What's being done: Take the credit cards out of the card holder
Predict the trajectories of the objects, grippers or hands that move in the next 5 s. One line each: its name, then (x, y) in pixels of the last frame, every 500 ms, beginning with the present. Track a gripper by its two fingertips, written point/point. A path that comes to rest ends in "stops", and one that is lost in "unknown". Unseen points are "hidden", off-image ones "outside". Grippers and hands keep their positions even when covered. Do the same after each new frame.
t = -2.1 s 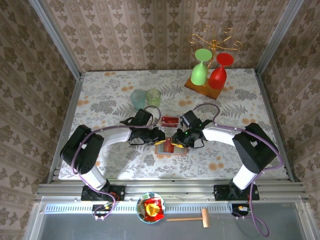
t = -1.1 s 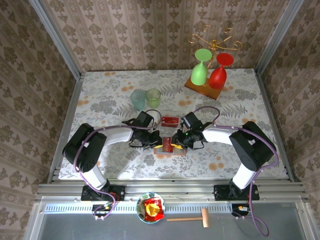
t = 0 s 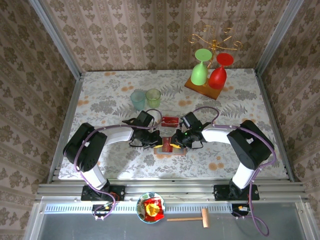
red credit card: (167, 145) (165, 144) (162, 145) (169, 143) (170, 143) (168, 144) (166, 144) (166, 144) (168, 141) (171, 138) (173, 131)
brown card holder: (170, 146) (167, 145) (165, 146) stops
robot's left gripper: (162, 145)/(162, 145) (159, 145)/(159, 145) (156, 147)/(156, 147) (157, 146)/(157, 146) (155, 146)/(156, 145) (148, 142)/(153, 140) (148, 145)/(153, 143) (149, 144)/(154, 142) (151, 143)/(155, 141) (149, 140)/(154, 137) (146, 137)/(151, 135)
robot's right gripper: (171, 144)/(173, 145) (169, 143)/(170, 143) (167, 143)/(167, 143) (174, 142)/(174, 142) (175, 142)/(175, 142) (169, 141)/(169, 141) (169, 142)/(169, 142) (167, 143)/(168, 143) (170, 142)/(171, 142) (173, 138)/(173, 138) (174, 130)/(174, 130)

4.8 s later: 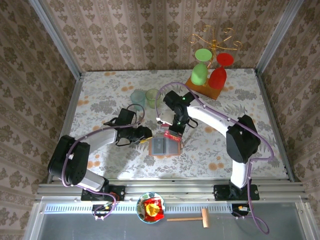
red credit card: (173, 136) (173, 125) (171, 120) stops
robot's left gripper: (147, 139)/(152, 136) (144, 135)/(149, 132) (144, 131)/(149, 128) (145, 127)/(149, 124) (146, 128)/(150, 125) (149, 134)/(151, 133) (151, 142)/(151, 142) (150, 147)/(150, 147) stops
robot's right gripper: (174, 134)/(174, 134) (175, 123)/(175, 123) (173, 114)/(173, 114) (172, 117)/(172, 116) (173, 117)/(173, 115) (168, 122)/(170, 121) (164, 137)/(165, 138) (158, 140)/(161, 141) (157, 145)/(161, 146) stops

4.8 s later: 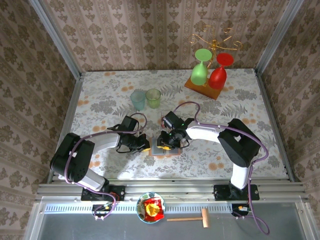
robot's left gripper: (150, 148)/(150, 148) (149, 148)/(149, 148) (148, 142)/(151, 140) (152, 142)/(156, 139) (153, 144)/(156, 141) (153, 143)/(157, 141) (153, 144)/(157, 141) (154, 143)/(158, 141) (160, 136)/(164, 133) (168, 136)/(174, 133) (169, 136)/(177, 132)
robot's right gripper: (159, 146)/(163, 147) (161, 146)/(165, 148) (161, 146)/(165, 147) (160, 145)/(164, 147) (160, 144)/(163, 146) (160, 144)/(163, 146) (161, 145)/(163, 146) (161, 144)/(164, 146) (169, 135)/(173, 137) (176, 135)/(180, 137) (177, 134)/(181, 136)

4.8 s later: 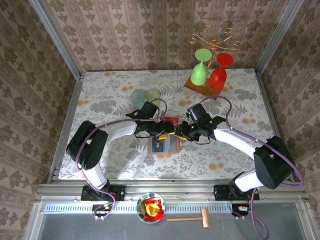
robot's left gripper: (167, 136)/(175, 132) (170, 136)/(177, 132) (159, 131)/(165, 128) (150, 142)/(156, 139) (151, 144)/(157, 141) (150, 145)/(156, 141) (151, 145)/(156, 141) (150, 141)/(156, 138) (154, 141)/(155, 140) (155, 142)/(155, 142) (154, 143)/(154, 143)
robot's right gripper: (176, 134)/(180, 136) (177, 134)/(181, 136) (167, 137)/(170, 138) (160, 141)/(162, 142) (160, 143)/(162, 144) (159, 143)/(162, 144) (160, 144)/(164, 145) (161, 143)/(164, 144) stops

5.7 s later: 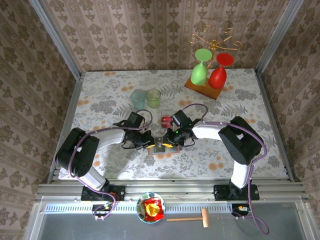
black credit card: (160, 145) (160, 145) (162, 145) (161, 145) (160, 145) (160, 145) (165, 145) stops
robot's right gripper: (163, 144)/(165, 144) (165, 144)/(165, 144) (171, 142)/(171, 143) (166, 142)/(168, 143) (163, 143)/(165, 144) (162, 144)/(163, 144) (168, 143)/(169, 143) (170, 142)/(171, 142) (170, 141)/(170, 141) (169, 139)/(169, 139) (167, 140)/(168, 140)

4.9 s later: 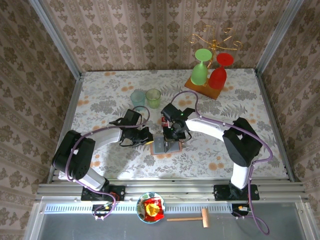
black credit card: (167, 144) (166, 144) (166, 144) (166, 138) (171, 130) (172, 116) (170, 112) stops
robot's left gripper: (152, 141)/(153, 140) (152, 140)/(153, 140) (152, 140)/(152, 140) (151, 137)/(151, 137) (148, 136)/(148, 135) (144, 134)/(145, 133) (141, 134)/(142, 134) stops
robot's right gripper: (168, 141)/(168, 141) (167, 142)/(169, 142) (167, 143)/(167, 143) (168, 138)/(168, 138) (173, 128)/(173, 128) (173, 110)/(173, 110) (173, 110)/(173, 110) (173, 112)/(173, 112) (173, 110)/(173, 110) (173, 107)/(173, 107) (174, 111)/(174, 111)

